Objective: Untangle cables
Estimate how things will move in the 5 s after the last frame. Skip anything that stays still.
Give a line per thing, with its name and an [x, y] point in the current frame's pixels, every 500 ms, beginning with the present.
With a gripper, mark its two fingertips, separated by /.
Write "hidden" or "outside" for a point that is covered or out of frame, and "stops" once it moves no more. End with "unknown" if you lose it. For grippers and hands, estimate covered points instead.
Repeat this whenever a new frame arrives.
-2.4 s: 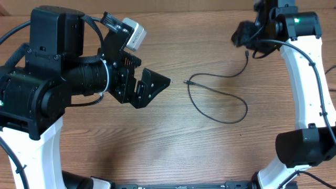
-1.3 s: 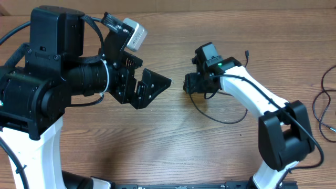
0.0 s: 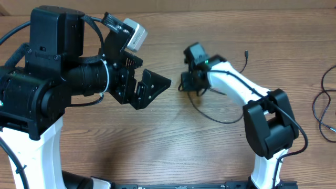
thin black cable: [218, 93] [217, 93] [217, 93] [217, 93] [235, 71] [271, 47] [310, 64] hidden hidden hidden hidden
robot's left gripper: [144, 64]/[170, 83] [144, 64]/[170, 83] [144, 64]/[170, 83] [144, 64]/[170, 83] [144, 64]/[170, 83] [144, 64]/[170, 83] [145, 64]/[171, 83] [151, 63]/[175, 80] [104, 74]/[139, 94] [46, 105]/[89, 111] [51, 119]/[90, 120]
robot's right gripper: [188, 84]/[188, 84] [197, 45]/[214, 46] [183, 85]/[192, 84] [187, 90]/[187, 90] [194, 58]/[194, 58] outside outside outside outside [224, 27]/[263, 10] [258, 64]/[307, 57]

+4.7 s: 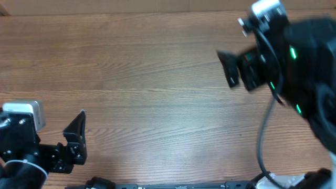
robot's left gripper: [43, 111]/[86, 113] [51, 127]/[91, 127] [56, 129]/[95, 127] [65, 124]/[103, 121] [71, 122]/[108, 122] [73, 128]/[109, 128] [61, 124]/[99, 121] [47, 105]/[82, 98] [45, 113]/[77, 104] [50, 115]/[78, 102] [70, 119]/[96, 108]
robot's right gripper: [225, 56]/[267, 36] [276, 80]/[326, 76] [281, 112]/[324, 120] [244, 109]/[281, 105] [230, 118]/[263, 105] stops

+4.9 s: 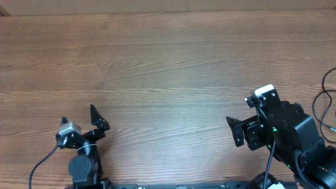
robot's left gripper: [68, 118]/[93, 106] [73, 117]/[99, 108] [77, 113]/[107, 110] stops
robot's right gripper: [229, 119]/[262, 105] [229, 119]/[262, 105] [229, 119]/[262, 105] [229, 119]/[262, 105] [229, 119]/[262, 105] [236, 117]/[270, 105] [264, 86]/[301, 84] [247, 99]/[278, 96] [247, 102]/[276, 100] [250, 103]/[278, 104] [248, 104]/[275, 106]

